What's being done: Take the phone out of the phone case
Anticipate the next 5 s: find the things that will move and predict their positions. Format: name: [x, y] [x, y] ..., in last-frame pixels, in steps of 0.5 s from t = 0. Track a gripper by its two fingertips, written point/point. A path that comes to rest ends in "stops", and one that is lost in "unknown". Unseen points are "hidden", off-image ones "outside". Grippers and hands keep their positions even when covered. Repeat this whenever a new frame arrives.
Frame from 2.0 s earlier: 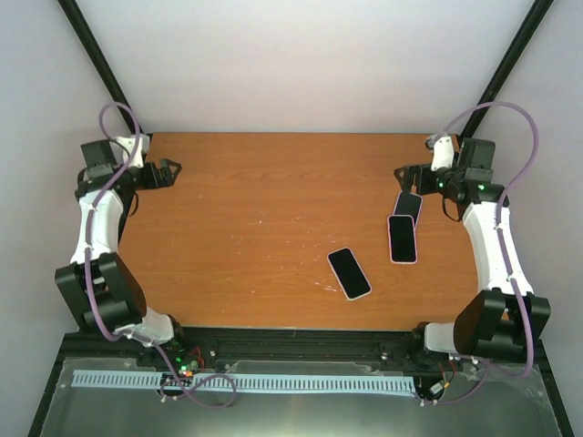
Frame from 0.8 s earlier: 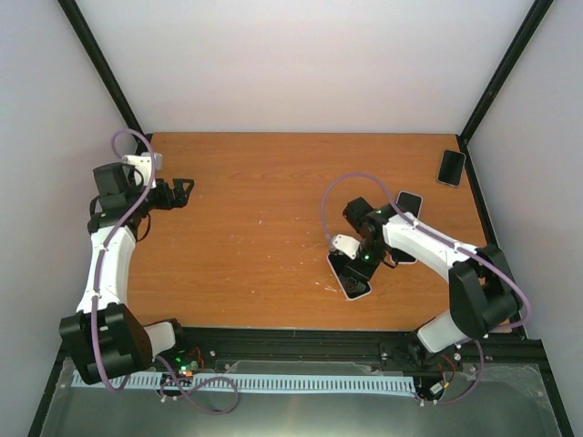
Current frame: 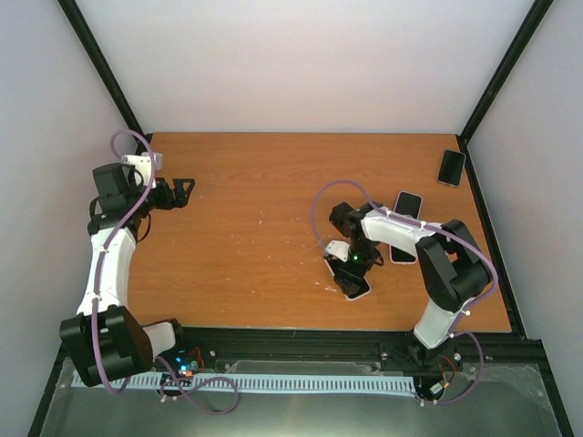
black phone in pale pink case: [348, 275] [340, 279] [339, 280] [338, 279] [333, 266] [315, 225] [305, 185] [306, 181] [305, 185] [314, 203] [324, 222]
robot's left gripper: [165, 180]/[194, 182] [166, 179]/[195, 181] [166, 179]/[195, 181] [168, 175]/[197, 179] [173, 172]/[200, 176] [185, 170]/[206, 174] [239, 166]/[252, 172] [273, 162]/[281, 165] [278, 164]/[285, 165] [279, 170]/[287, 175] [283, 188]/[289, 195]
robot's right gripper: [346, 294]/[361, 270] [333, 292]/[346, 265] [328, 291]/[340, 263] [334, 292]/[345, 267] [331, 277]/[341, 255] [312, 234]/[325, 211] [300, 198]/[318, 176] [301, 193]/[321, 172] [300, 189]/[319, 167] [310, 216]/[320, 189] [330, 240]/[328, 210]

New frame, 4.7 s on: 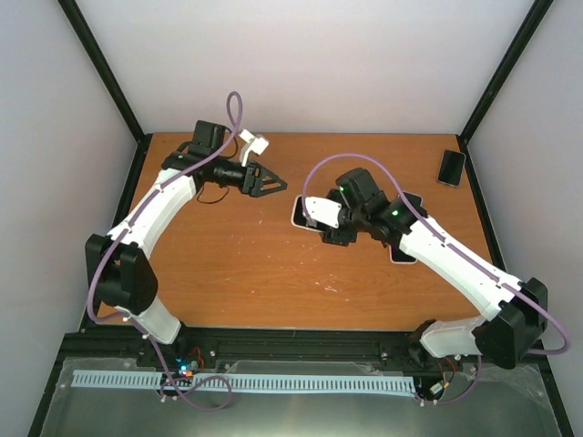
black phone in pale pink case: [322, 216] [326, 227] [329, 238] [329, 240] [329, 241] [327, 241] [327, 238] [321, 217] [305, 172] [293, 158] [297, 165]
robot's left gripper: [279, 180]/[287, 187] [295, 202]/[299, 208] [303, 223]/[307, 227] [307, 232]/[308, 233] [308, 231]/[310, 234] [309, 232]/[311, 234] [312, 243]/[313, 244] [308, 229]/[309, 229] [287, 181]/[288, 182] [280, 175]/[281, 176] [289, 188]/[290, 189]
robot's right gripper: [322, 232]/[326, 202] [332, 246]/[326, 217] [337, 248]/[327, 220] [342, 249]/[330, 222] [342, 249]/[329, 222] [339, 248]/[326, 222] [339, 247]/[326, 220] [337, 244]/[327, 207] [333, 205]/[348, 166] [323, 175]/[340, 159] [300, 164]/[308, 163]

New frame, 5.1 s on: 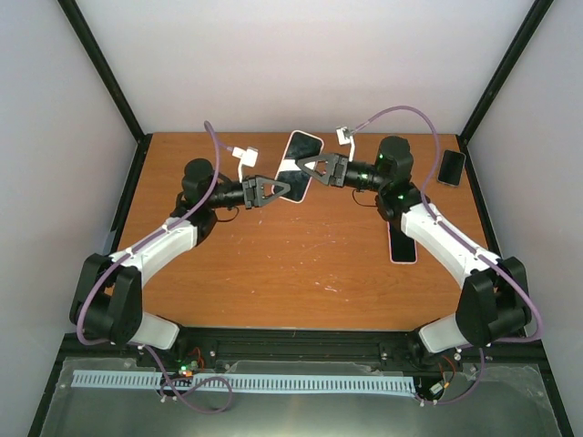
black phone in pale pink case: [299, 167] [301, 167] [303, 168] [312, 167] [317, 167] stops
robot's left gripper: [289, 186]/[290, 187] [292, 187]/[293, 187] [295, 189]/[295, 189] [287, 189]/[287, 191] [291, 196]/[290, 201] [293, 194]/[293, 197] [293, 192]/[293, 194] [293, 189]/[293, 190] [293, 196]/[294, 197] stops
robot's right gripper: [299, 164]/[304, 165] [299, 163]/[301, 166] [300, 163]/[301, 164] [315, 158]/[315, 159] [315, 162]/[315, 162] [315, 164]/[315, 164] [317, 165]/[317, 165] [319, 161]/[319, 161] [320, 159]/[319, 160] [319, 161]/[319, 162] [318, 165]/[318, 165]

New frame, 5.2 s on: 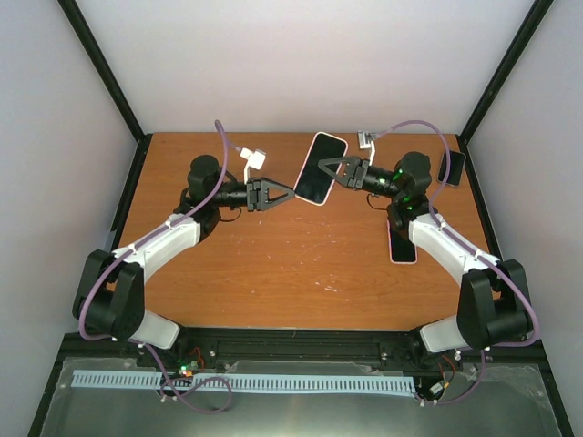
robot's left gripper: [294, 192]/[294, 194] [294, 189]/[294, 190] [295, 187]/[295, 188] [293, 184]/[294, 185] [285, 201]/[288, 200] [284, 188]/[285, 191] [287, 189]/[286, 193] [292, 189]/[290, 193] stops

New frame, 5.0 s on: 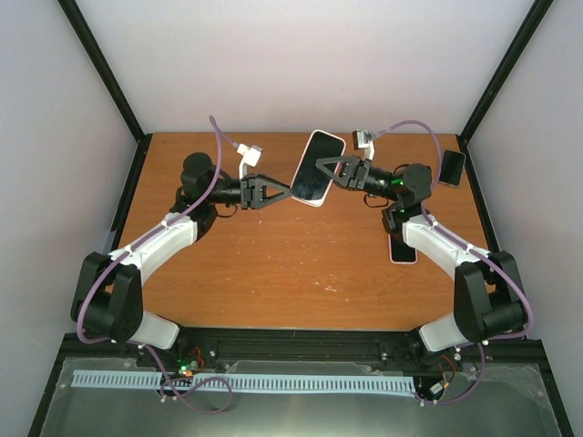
black phone in pale pink case: [318, 168] [312, 172] [308, 176] [306, 174] [301, 168] [296, 163] [292, 165] [289, 168] stops
robot's left gripper: [292, 190]/[291, 193] [291, 194]/[289, 197] [293, 196]/[291, 198] [292, 195]/[291, 196] [293, 193]/[292, 194] [283, 183]/[283, 183] [279, 182]/[280, 180] [279, 186]/[281, 183] [285, 189]/[286, 187] stops
robot's right gripper: [315, 164]/[314, 164] [310, 168]/[309, 169] [304, 173]/[304, 173] [304, 172]/[304, 172] [306, 171]/[305, 172] [318, 162]/[318, 164] [320, 153]/[332, 148] [293, 184]/[304, 171] [287, 193]/[296, 179] stops

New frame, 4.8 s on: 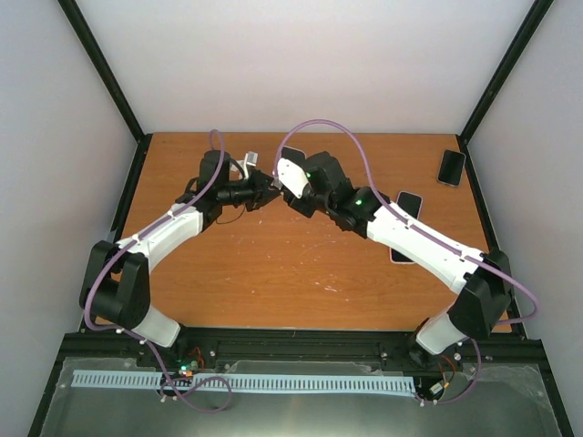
black phone in pale pink case: [292, 169] [292, 170] [294, 170] [295, 170] [295, 169] [293, 167] [291, 164] [288, 162] [287, 160] stops
robot's left gripper: [286, 189]/[288, 186] [287, 190]/[289, 188] [289, 189]/[290, 186] [289, 189]/[291, 187] [290, 189]/[291, 187] [289, 186]/[290, 183] [289, 181]/[290, 178] [287, 177]/[288, 174] [287, 175]/[288, 172] stops
robot's right gripper: [286, 191]/[295, 175] [287, 191]/[296, 176] [291, 196]/[299, 180] [289, 190]/[298, 174] [289, 191]/[298, 175] [291, 186]/[298, 172] [292, 179]/[299, 165] [290, 174]/[297, 161] [290, 171]/[292, 167] [290, 173]/[295, 163] [289, 167]/[294, 159]

